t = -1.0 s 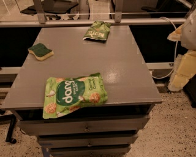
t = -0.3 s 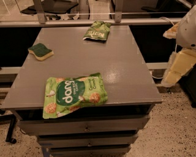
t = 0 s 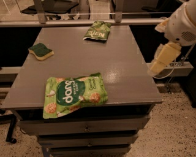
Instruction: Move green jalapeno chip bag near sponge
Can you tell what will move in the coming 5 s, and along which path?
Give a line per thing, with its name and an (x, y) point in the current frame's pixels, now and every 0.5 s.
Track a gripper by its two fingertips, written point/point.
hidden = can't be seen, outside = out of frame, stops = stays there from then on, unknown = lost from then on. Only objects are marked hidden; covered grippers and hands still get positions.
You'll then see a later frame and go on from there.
green Kettle jalapeno chip bag: (98, 32) (98, 32) (98, 32) (98, 32) (98, 32) (98, 32) (98, 32) (97, 31) (95, 30) (90, 28) (79, 26)
robot gripper with yellow fingers: (150, 73)/(156, 29) (130, 55)/(142, 19) (113, 42)/(129, 17) (102, 37)/(114, 17) (96, 36)/(106, 20) (93, 38)/(102, 23) (93, 40)/(100, 24) (93, 40)/(99, 26) (94, 36)/(96, 30) (91, 32)/(92, 28) (80, 31)/(82, 26)

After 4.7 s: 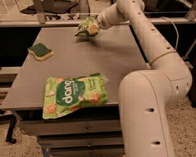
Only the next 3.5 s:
green Kettle jalapeno chip bag: (88, 27) (75, 26) (67, 30) (64, 37) (64, 42) (65, 46) (65, 48) (65, 48)
robot gripper with yellow fingers: (88, 31)/(90, 27) (76, 30)/(78, 26) (69, 35)/(72, 30) (66, 41)/(68, 35) (66, 45)/(68, 37) (66, 49)/(68, 39) (68, 55)/(71, 34) (84, 47)/(90, 24)

